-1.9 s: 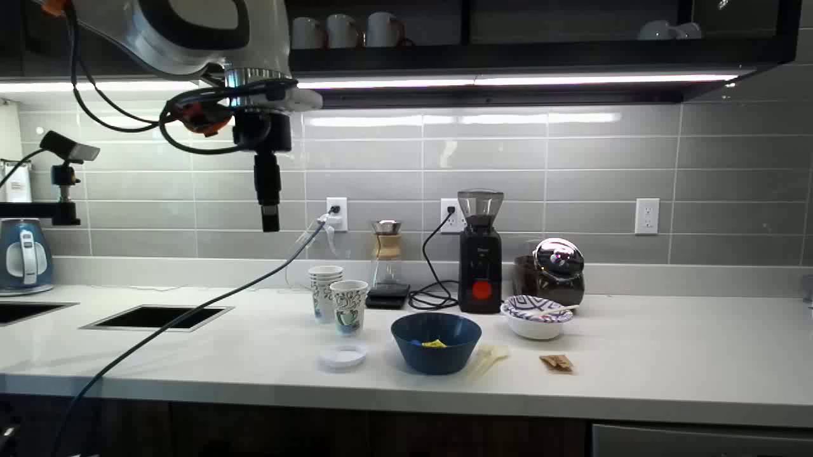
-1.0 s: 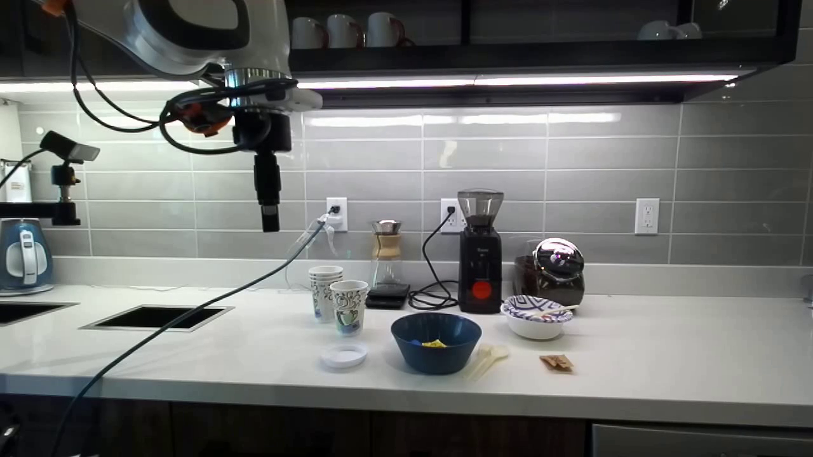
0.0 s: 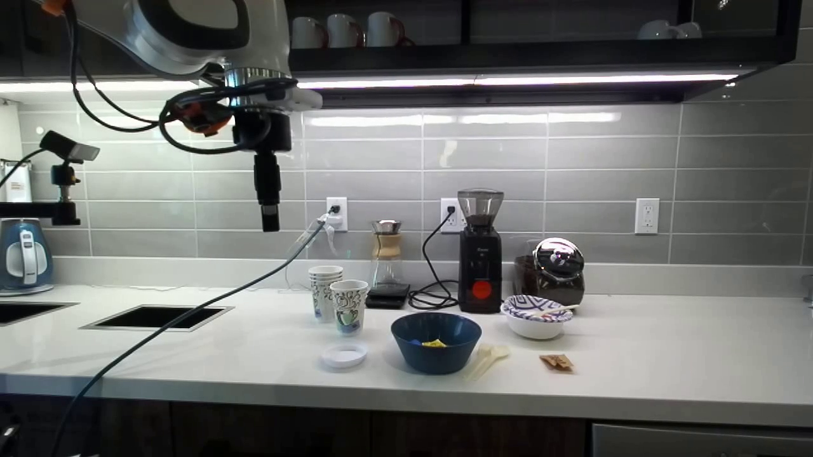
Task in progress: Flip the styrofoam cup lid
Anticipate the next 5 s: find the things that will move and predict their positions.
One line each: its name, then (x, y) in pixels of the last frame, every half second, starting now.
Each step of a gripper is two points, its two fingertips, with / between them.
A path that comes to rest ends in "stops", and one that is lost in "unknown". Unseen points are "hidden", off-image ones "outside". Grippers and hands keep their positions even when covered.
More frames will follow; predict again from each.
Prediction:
gripper: (273, 231)/(273, 224) (302, 256)/(299, 245) (310, 298)/(307, 285) (320, 314)/(313, 301) (329, 323)/(323, 312) (339, 338)/(334, 329) (347, 352)/(342, 343) (351, 352)/(345, 343) (352, 347)/(347, 337) (349, 349)/(344, 340) (349, 351)/(342, 342)

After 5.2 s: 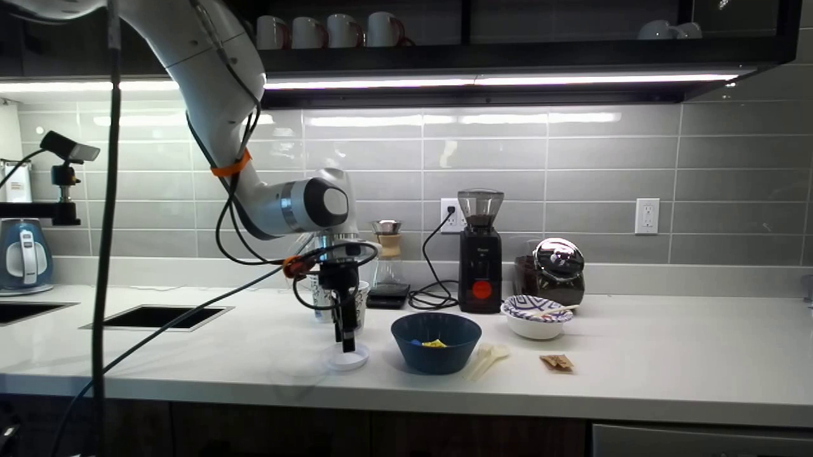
white cup lid: (344, 357) (343, 354) (338, 344) (336, 340) (331, 335) (330, 331) (331, 328) (332, 331) (333, 341) (332, 352) (330, 358)
gripper: (349, 351)/(341, 341) (349, 356)/(342, 345) (350, 359)/(342, 346) (350, 355)/(344, 344) (348, 346)/(346, 343) (336, 337)/(335, 337) (341, 330)/(341, 331) (352, 337)/(351, 338) (355, 337)/(351, 345) (351, 332)/(342, 337) (347, 320)/(336, 313)

